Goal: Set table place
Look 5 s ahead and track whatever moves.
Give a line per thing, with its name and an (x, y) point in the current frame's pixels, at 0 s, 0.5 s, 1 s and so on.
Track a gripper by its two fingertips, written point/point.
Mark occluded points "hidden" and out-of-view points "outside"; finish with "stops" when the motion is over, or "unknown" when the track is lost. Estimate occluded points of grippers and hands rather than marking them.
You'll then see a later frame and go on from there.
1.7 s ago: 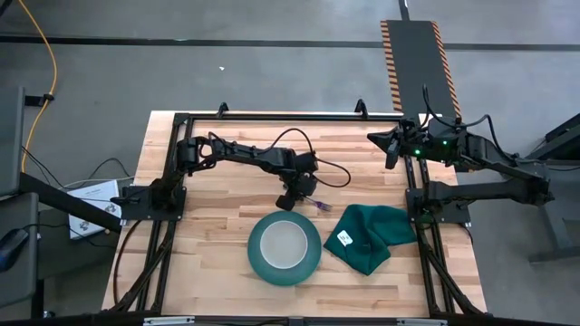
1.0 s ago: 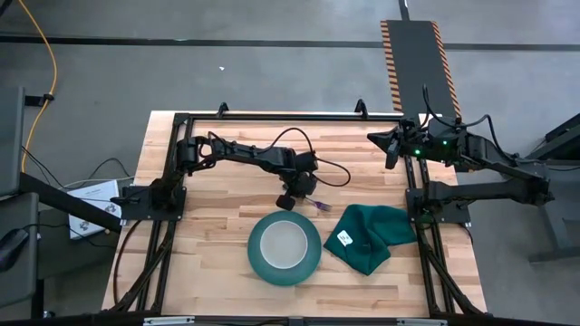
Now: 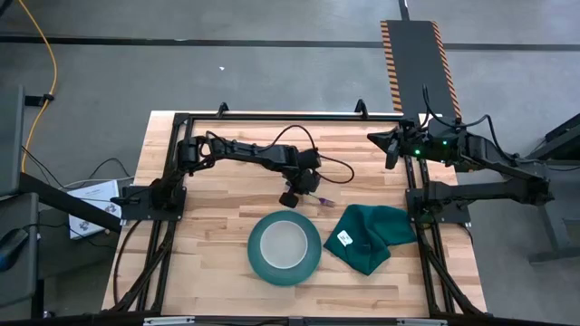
iridescent metal fork: (310, 195) (306, 195) (305, 193) (308, 186) (301, 181) (295, 181) (294, 179) (294, 173) (289, 166) (275, 162) (261, 159)
robot's left gripper: (308, 193)/(308, 193) (302, 193)/(302, 194) (302, 192)/(302, 192) (306, 183)/(306, 183) (297, 179)/(296, 179) (292, 180)/(292, 180) (290, 180)/(290, 180) (292, 173)/(292, 173) (286, 166)/(286, 166) (271, 162)/(271, 162) (256, 159)/(256, 160)

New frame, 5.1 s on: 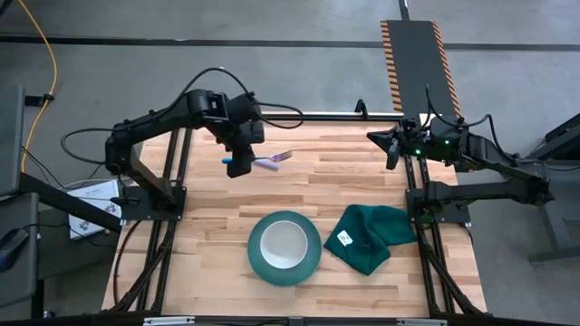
iridescent metal fork: (258, 158) (243, 154) (232, 155) (227, 167) (226, 183) (225, 197) (225, 213) (223, 220) (221, 228) (221, 234) (224, 237)
robot's left gripper: (254, 159)/(254, 159) (237, 155)/(237, 155) (227, 153)/(227, 153) (225, 170)/(225, 170) (223, 186)/(223, 186) (224, 199)/(224, 199) (217, 218)/(217, 218) (210, 228)/(210, 229) (212, 234)/(213, 234) (218, 237)/(218, 237) (220, 237)/(220, 237)
robot's right gripper: (367, 135)/(367, 135) (367, 135)/(367, 135) (366, 136)/(366, 136) (366, 136)/(366, 136) (366, 137)/(366, 137) (365, 141)/(365, 141) (365, 142)/(365, 142) (364, 144)/(364, 144) stops

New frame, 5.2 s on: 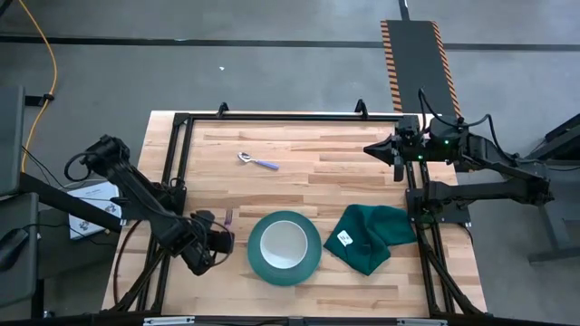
iridescent metal fork: (226, 238) (234, 237) stops
robot's left gripper: (221, 241)/(221, 241) (230, 239)/(230, 239) (231, 238)/(232, 238) (232, 239)/(233, 239) (235, 241)/(235, 241) (232, 238)/(232, 238) (231, 237)/(231, 237) (232, 237)/(233, 237) stops

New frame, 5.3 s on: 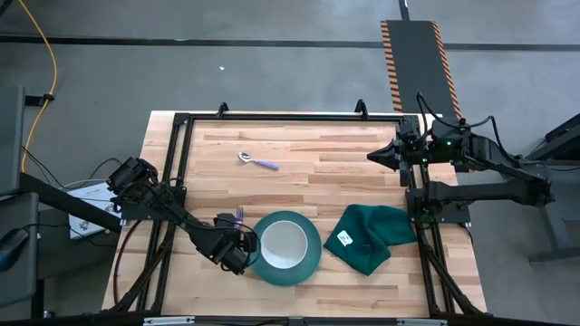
robot's left gripper: (236, 238)/(237, 238) (236, 238)/(236, 238) (234, 238)/(238, 238) (238, 237)/(241, 237) (234, 219)/(237, 220) (235, 211)/(238, 212) (230, 197)/(232, 198) (231, 163)/(233, 165) (235, 139)/(238, 140) (235, 141)/(237, 141) (243, 142)/(245, 141)

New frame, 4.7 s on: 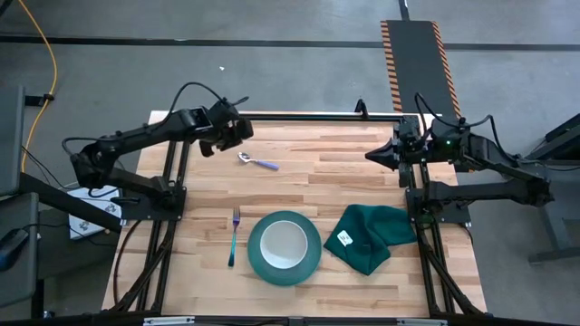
robot's left gripper: (239, 143)/(242, 142) (248, 143)/(251, 142) (258, 155)/(259, 153) (263, 146)/(264, 146) (260, 145)/(261, 144) (265, 148)/(265, 147) (263, 150)/(263, 149) (257, 149)/(258, 148) (258, 149)/(260, 147) (261, 160)/(264, 156) (258, 157)/(262, 153)

